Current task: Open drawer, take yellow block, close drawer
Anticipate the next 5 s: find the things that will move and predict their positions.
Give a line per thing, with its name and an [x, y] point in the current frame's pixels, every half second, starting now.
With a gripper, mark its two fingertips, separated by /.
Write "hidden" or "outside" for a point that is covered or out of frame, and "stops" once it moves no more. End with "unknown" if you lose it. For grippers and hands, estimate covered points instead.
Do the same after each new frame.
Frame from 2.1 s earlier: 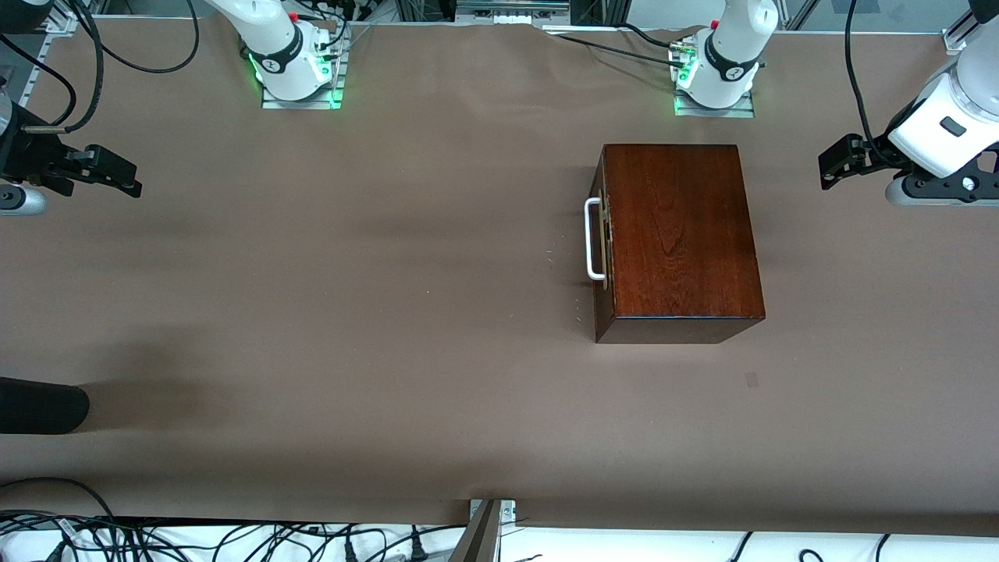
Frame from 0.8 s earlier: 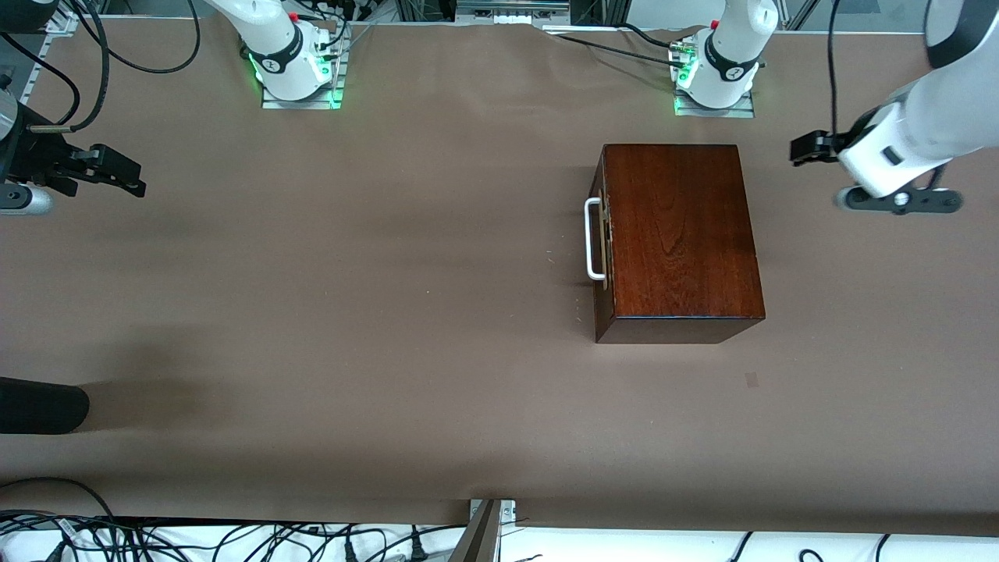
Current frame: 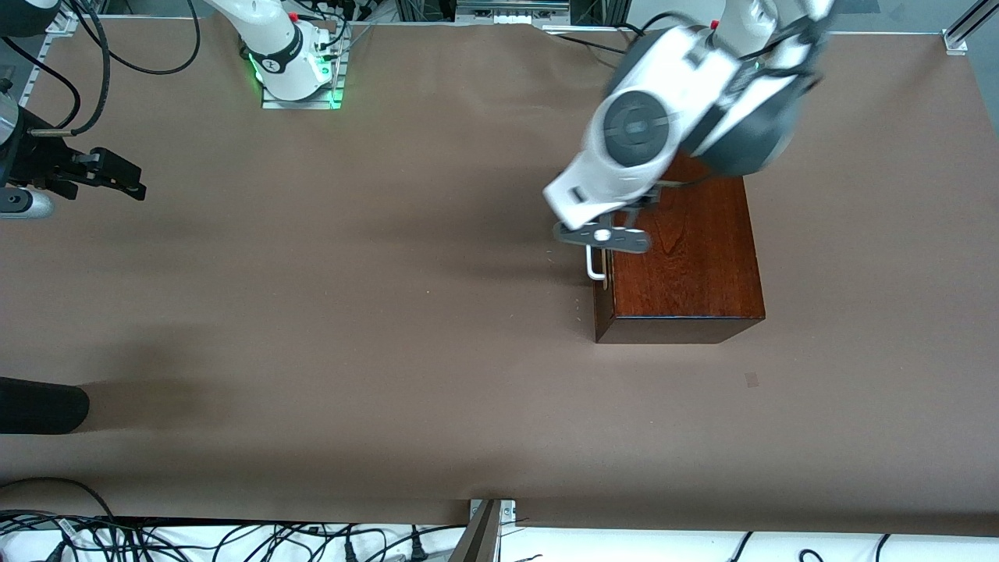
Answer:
wooden drawer with white handle: [668, 244] [668, 244] [668, 244] [668, 244] [668, 244] [668, 244] [668, 244] [661, 244] [648, 244] [640, 244] [630, 244]
robot's left gripper: [575, 195]/[627, 204] [542, 221]/[589, 227] [544, 224]/[586, 227] [547, 228]/[588, 229] [548, 231]/[589, 230] [555, 236]/[597, 235] [554, 238]/[595, 236] [546, 239]/[587, 235] [528, 231]/[568, 227] [520, 234]/[561, 230] [502, 238]/[544, 234]

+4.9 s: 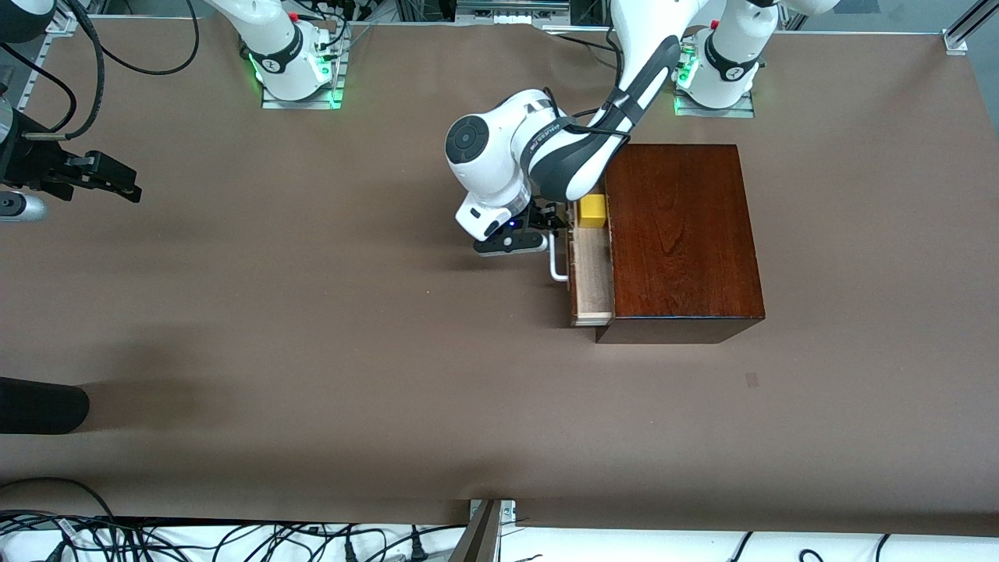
robot's left gripper: [511, 237]/[553, 232] [490, 238]/[533, 234] [497, 225]/[543, 221] [609, 207]/[668, 212] [735, 196]/[797, 211] [808, 164]/[869, 172] [866, 173]/[934, 181] [877, 186]/[940, 193] [850, 188]/[915, 199] [849, 186]/[915, 198] [841, 177]/[907, 190]
robot's right gripper: [73, 194]/[136, 196] [73, 195]/[136, 197] [79, 204]/[141, 207] [99, 219]/[159, 221] [205, 232]/[261, 221] [384, 206]/[428, 175] [531, 188]/[552, 147] [580, 194]/[581, 154] [577, 211]/[572, 173] [579, 220]/[574, 183] [577, 228]/[573, 191]

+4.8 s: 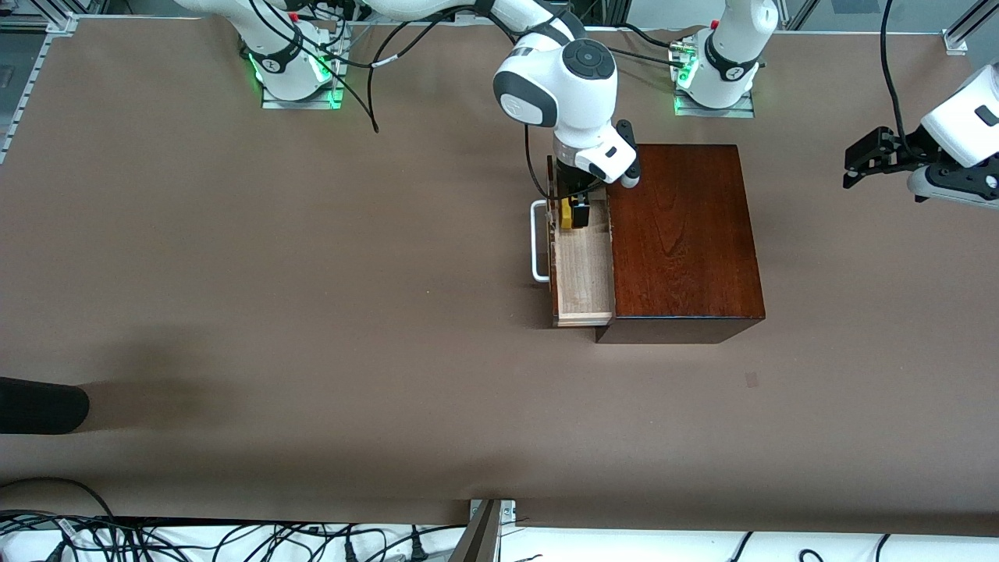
yellow block: [574, 211] [574, 211] [574, 208] [555, 201] [506, 196] [347, 265] [244, 298] [244, 309] [271, 318] [283, 322] [283, 322]
robot's left gripper: [848, 181]/[914, 195] [838, 175]/[904, 190] [837, 174]/[903, 188] [831, 171]/[896, 186] [833, 171]/[899, 187] [832, 173]/[898, 188] [831, 173]/[897, 189] [832, 174]/[898, 189] [832, 174]/[898, 190] [811, 158]/[873, 176] [720, 131]/[760, 170]
robot's right gripper: [577, 226]/[573, 189] [576, 232]/[572, 197] [575, 228]/[572, 207] [573, 205]/[574, 180] [487, 219]/[502, 191] [305, 281]/[334, 257] [222, 306]/[249, 296] [231, 310]/[255, 307] [272, 324]/[295, 323] [262, 323]/[298, 321] [211, 296]/[256, 290]

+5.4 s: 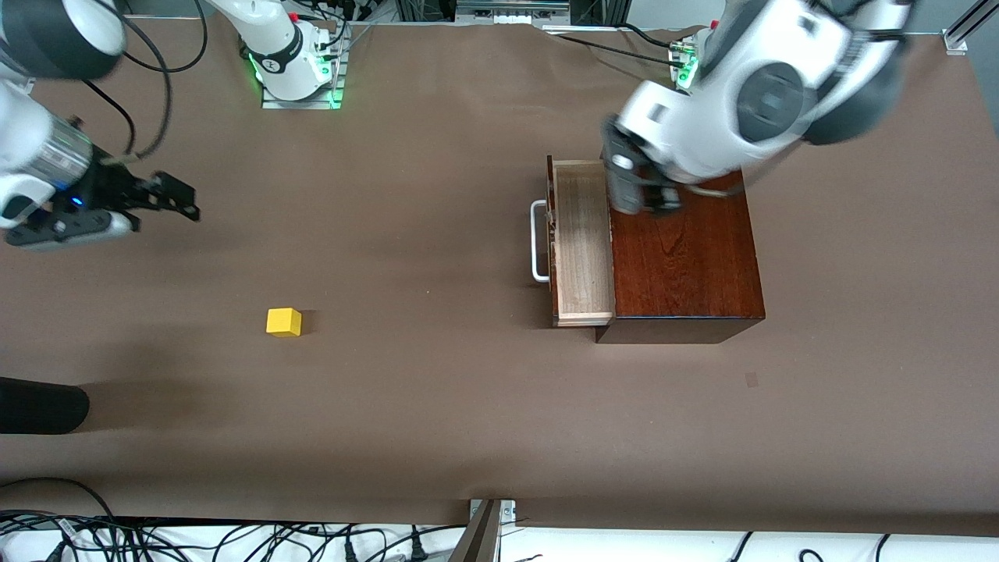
wooden drawer with white handle: [617, 244] [617, 244] [617, 244] [617, 244] [622, 244] [646, 244] [666, 244] stops
robot's left gripper: [631, 147]/[641, 200] [555, 142]/[549, 193] [510, 134]/[499, 181] [489, 185]/[476, 225] [529, 217]/[519, 257] [554, 226]/[546, 267] [579, 236]/[573, 278] [581, 234]/[574, 276] [573, 220]/[568, 265] [661, 219]/[669, 271] [756, 238]/[776, 294]
robot's right gripper: [138, 225]/[193, 215] [90, 192]/[154, 184] [86, 193]/[151, 184] [105, 197]/[166, 187] [108, 198]/[169, 187] stops

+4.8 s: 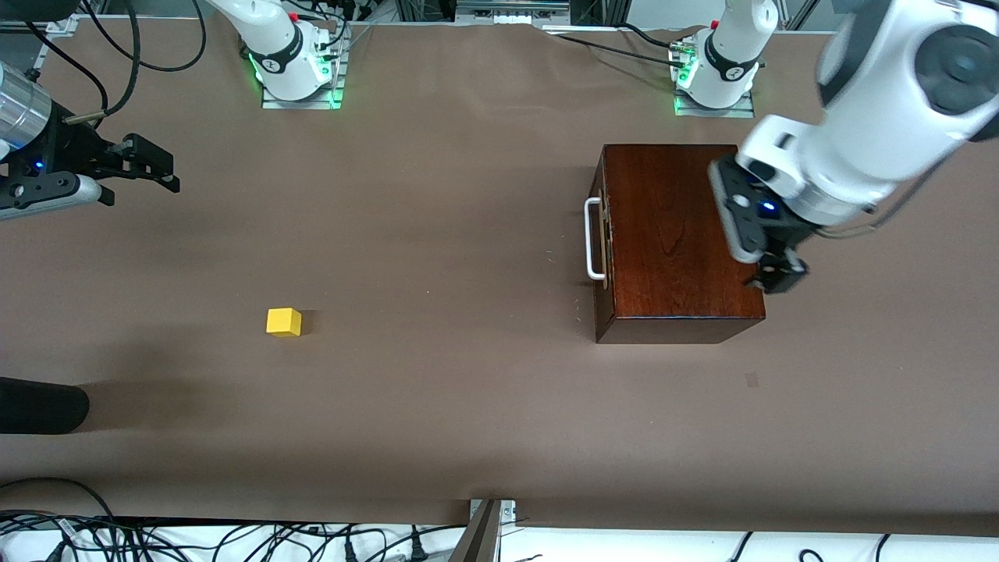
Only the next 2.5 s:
robot's left gripper: [734, 227]/[751, 284] [784, 249]/[813, 303] [825, 228]/[885, 268] [848, 183]/[916, 194] [835, 186]/[901, 189] [823, 184]/[889, 189]

